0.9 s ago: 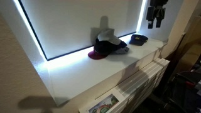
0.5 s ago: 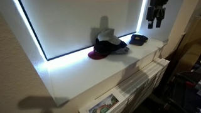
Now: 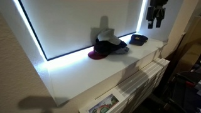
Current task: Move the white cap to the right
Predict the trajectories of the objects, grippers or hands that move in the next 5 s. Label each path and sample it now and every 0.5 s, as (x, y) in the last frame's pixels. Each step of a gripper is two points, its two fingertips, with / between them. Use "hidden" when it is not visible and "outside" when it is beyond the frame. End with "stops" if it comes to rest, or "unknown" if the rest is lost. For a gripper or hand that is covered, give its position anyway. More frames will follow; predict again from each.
gripper: (157, 27)/(150, 28) (150, 23)/(142, 24) (128, 15)/(118, 16) (126, 19)/(116, 20) (121, 28)/(111, 28) (118, 27)/(108, 27) (115, 23)/(106, 20) (113, 28)/(104, 25) (113, 31)/(104, 27) (117, 33)/(109, 28) (116, 34)/(108, 30)

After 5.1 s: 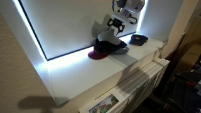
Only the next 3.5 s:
white cap: (109, 36) (109, 36) (109, 36) (114, 33) (128, 29) (143, 34) (144, 39) (144, 40)
gripper: (116, 35)/(108, 30) (114, 35)/(109, 32) (113, 34)/(112, 34) (117, 28)/(116, 28) (135, 23)/(135, 23) (153, 29)/(151, 28) (152, 28)/(149, 27) (136, 22)/(129, 18)

